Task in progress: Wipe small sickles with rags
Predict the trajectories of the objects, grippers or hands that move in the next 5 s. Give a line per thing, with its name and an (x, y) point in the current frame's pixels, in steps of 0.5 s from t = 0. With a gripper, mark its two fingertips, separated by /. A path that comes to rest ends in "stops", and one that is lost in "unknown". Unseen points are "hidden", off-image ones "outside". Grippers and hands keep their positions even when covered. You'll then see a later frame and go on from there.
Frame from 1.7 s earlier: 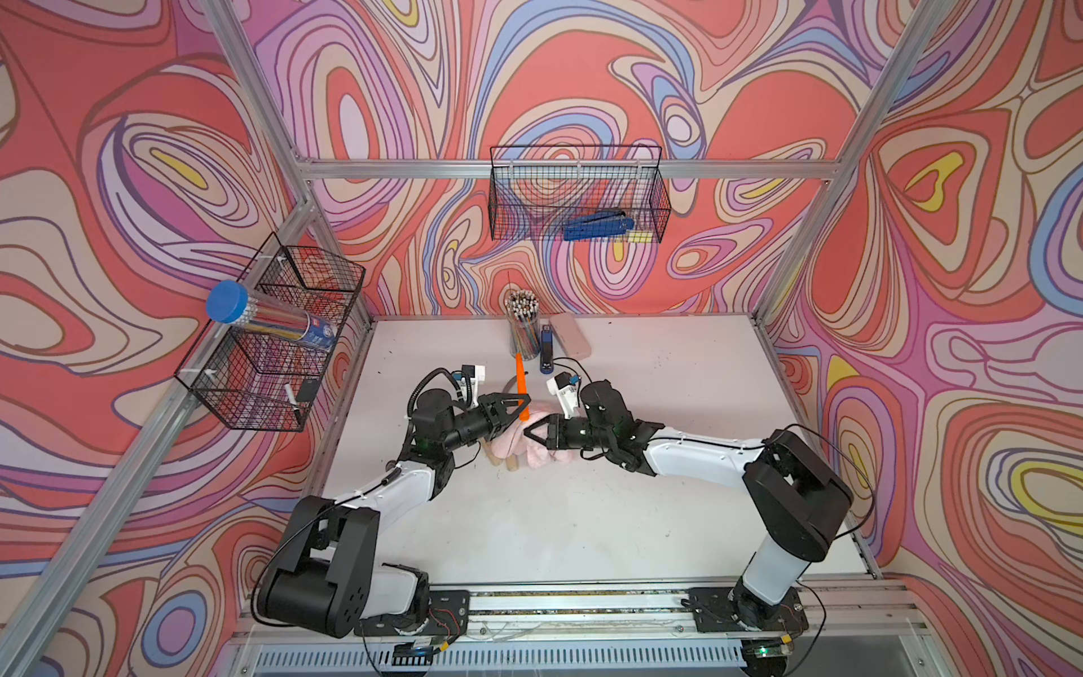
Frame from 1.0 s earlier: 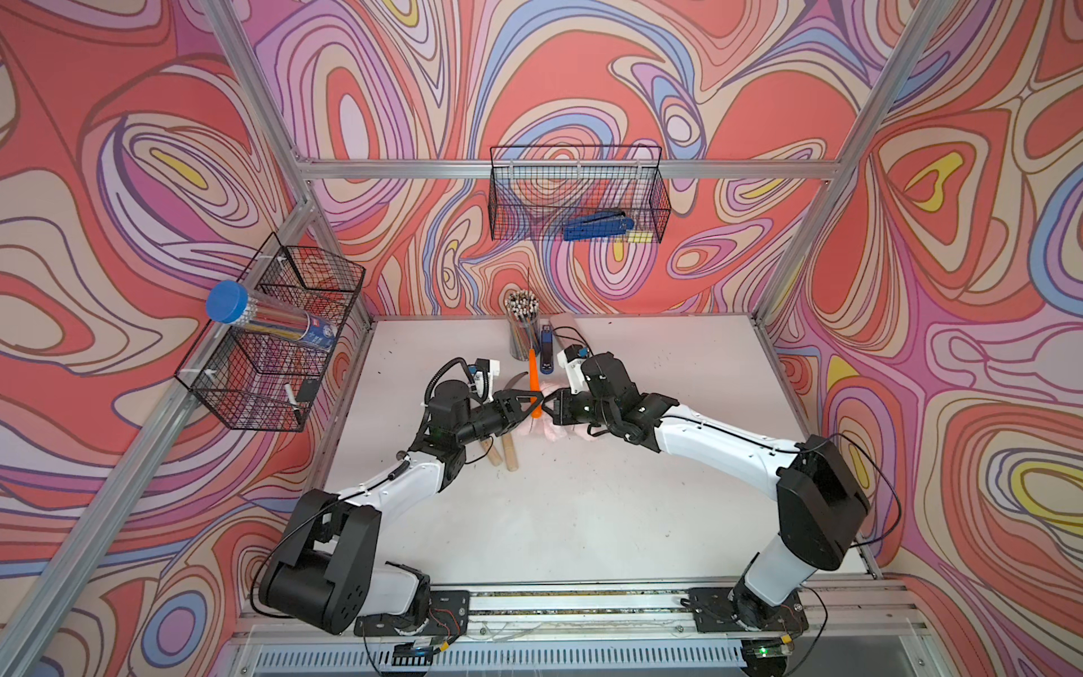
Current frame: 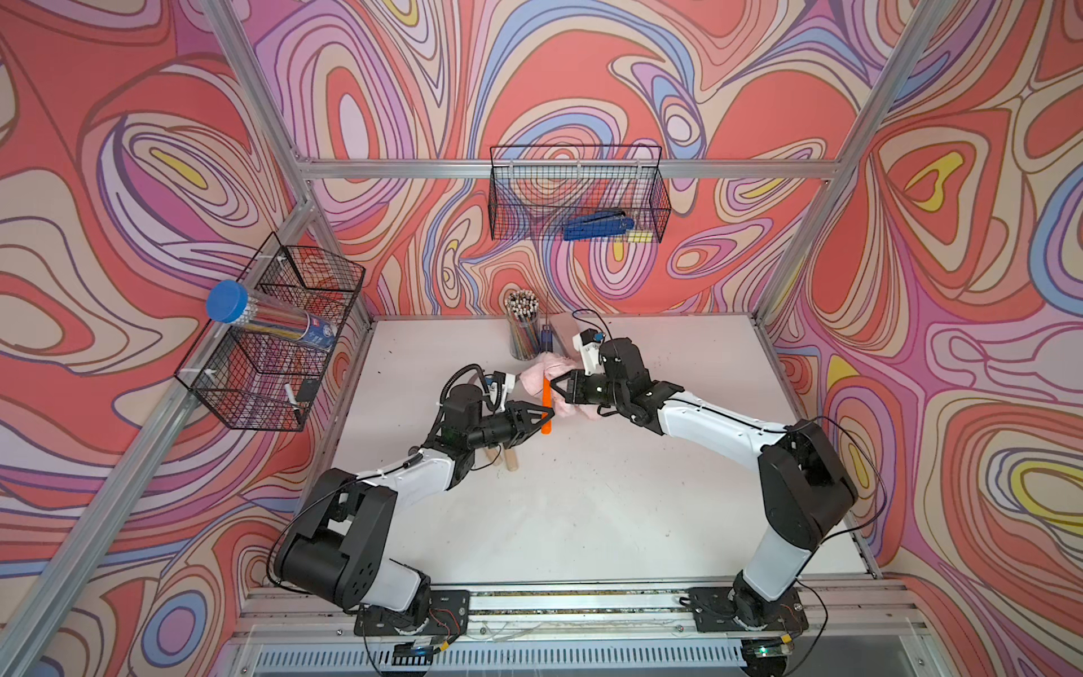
orange-handled sickle: (547, 383) (547, 380) (547, 378) (548, 377) (544, 373) (539, 373) (552, 384) (564, 394) stops
pink rag: (553, 383) (564, 393) (570, 413) (574, 435) (576, 443) (576, 429) (584, 425) (590, 421) (589, 414) (586, 405) (585, 387)
robot's left gripper: (550, 419)/(554, 414) (550, 416)/(554, 411) (552, 414)/(555, 410) (552, 416)/(556, 412) (551, 413)/(555, 409) (551, 408)/(554, 404) (557, 420)/(561, 415) (566, 441)/(570, 435) stops
robot's right gripper: (551, 384)/(553, 384) (547, 391)/(550, 392) (550, 371)/(552, 372) (553, 420)/(555, 420) (550, 420)/(552, 420) (550, 384)/(552, 384) (561, 390)/(563, 391) (575, 391)/(577, 392) (571, 381)/(573, 382) (568, 378)/(570, 379) (574, 349)/(577, 350)

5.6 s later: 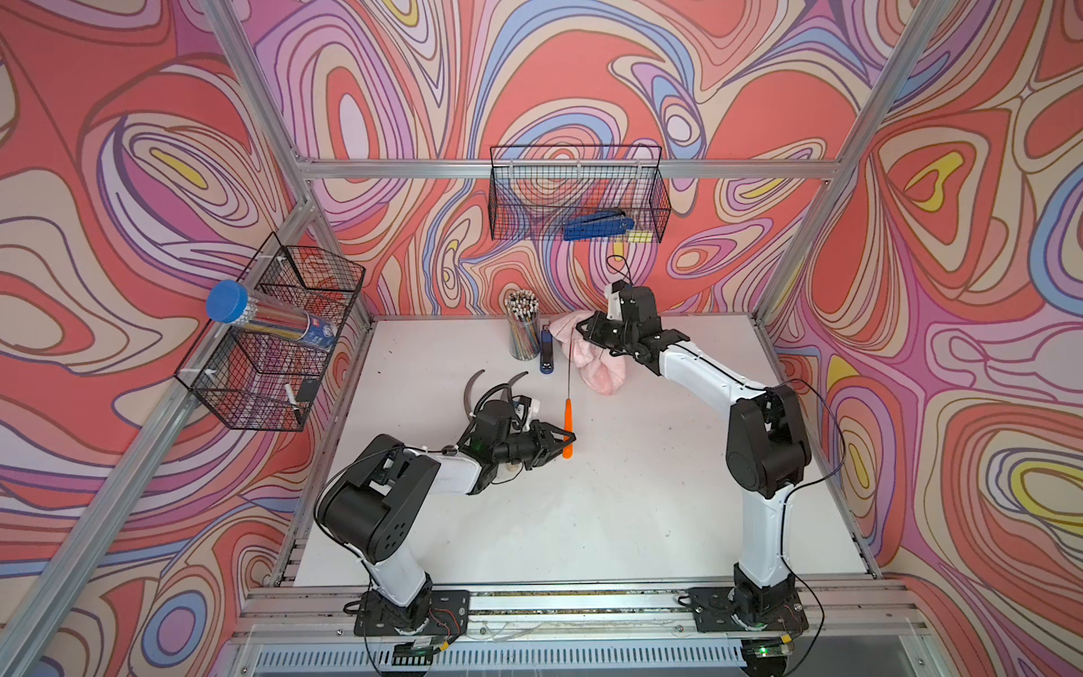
pink rag: (591, 352) (592, 365) (581, 371) stops
robot's right gripper: (578, 326)/(580, 327) (576, 350)/(578, 351) (574, 385)/(575, 386) (566, 380)/(568, 381) (561, 357)/(563, 359) (558, 343)/(560, 344) (568, 352)/(570, 353) (567, 388)/(569, 390) (562, 366)/(563, 367) (560, 347)/(562, 348) (567, 370)/(568, 371)

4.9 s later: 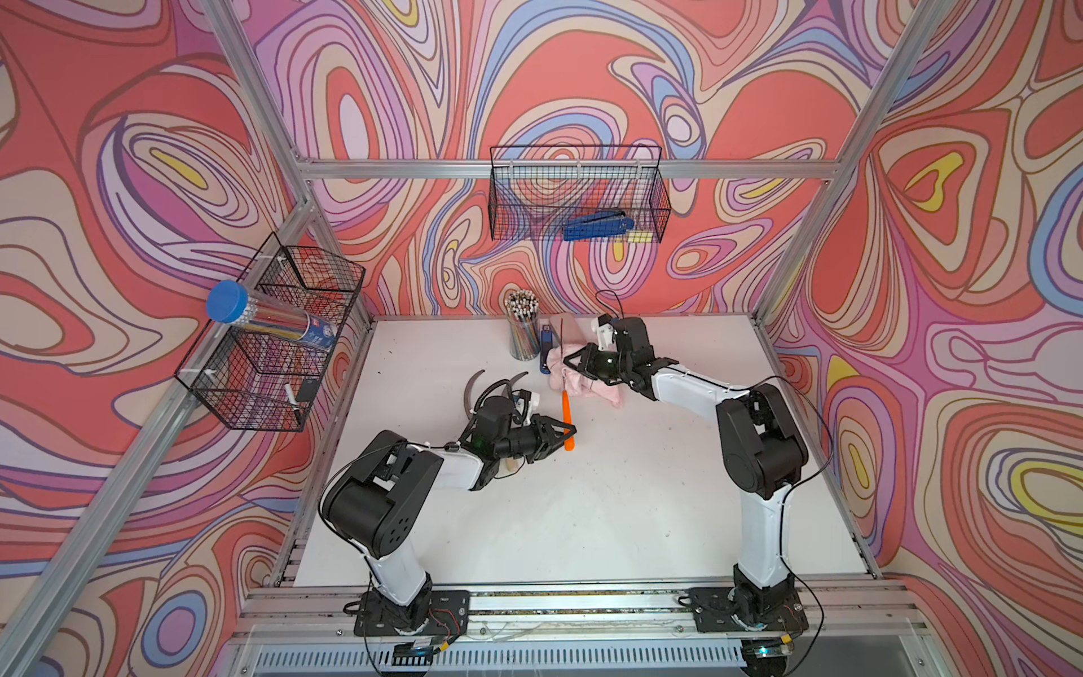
robot's right gripper: (565, 360)/(567, 362) (567, 380)/(569, 381) (558, 355)/(560, 357) (581, 372)/(583, 374) (584, 378)/(586, 379) (571, 371)/(573, 372) (572, 380)/(573, 381) (568, 348)/(570, 349) (575, 334)/(577, 335) (580, 377)/(582, 378) (580, 319)/(582, 320)

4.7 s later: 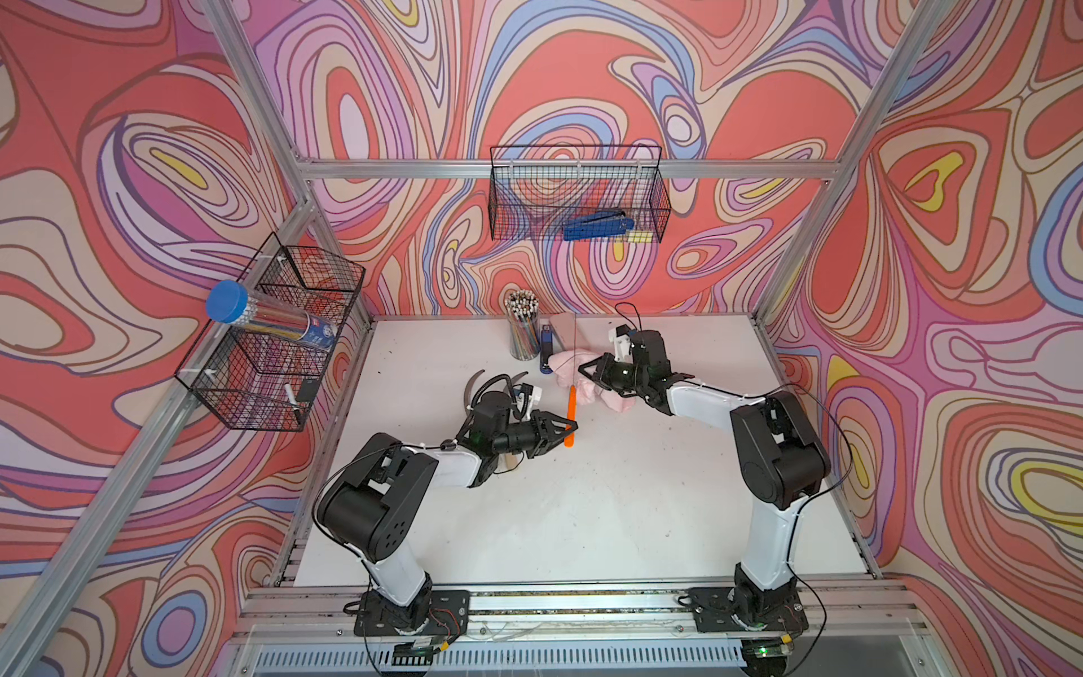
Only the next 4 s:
orange-handled sickle: (572, 388) (572, 389) (578, 388) (598, 389) (585, 423) stops
pink rag: (591, 377) (591, 363) (611, 359) (696, 393) (717, 417) (709, 403) stops
robot's left gripper: (574, 433)/(578, 428) (574, 433)/(578, 428) (568, 439)/(573, 434) (577, 453)/(588, 454) (541, 443)/(581, 453) (398, 413)/(445, 404) (399, 431)/(441, 424) (413, 412)/(453, 408) (415, 410)/(455, 408)
robot's right gripper: (580, 367)/(582, 369) (579, 305)/(581, 306) (595, 353)/(597, 354) (679, 364)/(682, 366) (679, 357)/(717, 372) (678, 389)/(719, 391) (684, 398)/(722, 400) (695, 381)/(738, 381) (701, 394)/(744, 398)

